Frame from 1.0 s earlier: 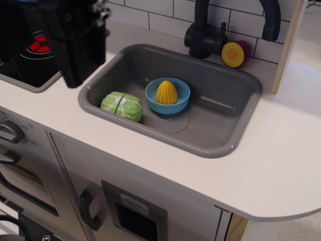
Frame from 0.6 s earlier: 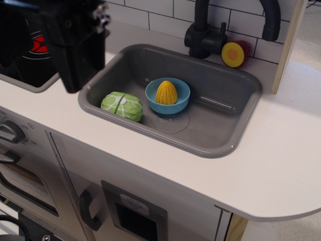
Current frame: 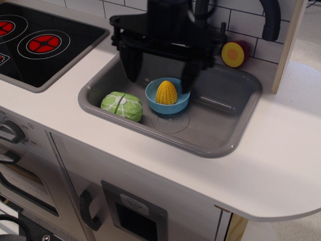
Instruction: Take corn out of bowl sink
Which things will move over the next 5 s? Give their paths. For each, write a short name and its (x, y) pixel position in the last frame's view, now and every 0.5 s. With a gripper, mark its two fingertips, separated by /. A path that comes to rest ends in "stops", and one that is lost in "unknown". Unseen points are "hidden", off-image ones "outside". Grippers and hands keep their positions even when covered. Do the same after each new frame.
yellow toy corn: (167, 93) (167, 93) (167, 93) (167, 93) (167, 93) (167, 93) (167, 93) (167, 93) (167, 93) (163, 92) (167, 83)
black robot gripper: (132, 81)/(185, 93) (111, 74)/(151, 83) (106, 75)/(144, 82) (105, 75)/(143, 82) (105, 75)/(143, 82) (118, 61)/(156, 66) (133, 68)/(169, 73) (143, 81)/(177, 84) (149, 84)/(177, 87) (154, 84)/(171, 86) (157, 75)/(175, 74)

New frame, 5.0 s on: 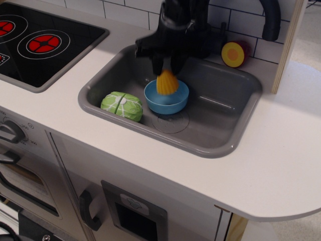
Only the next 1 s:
yellow toy corn: (167, 83) (182, 83) (195, 103)
black robot gripper: (157, 75)/(175, 74) (170, 75)/(190, 74) (184, 94)/(204, 94)

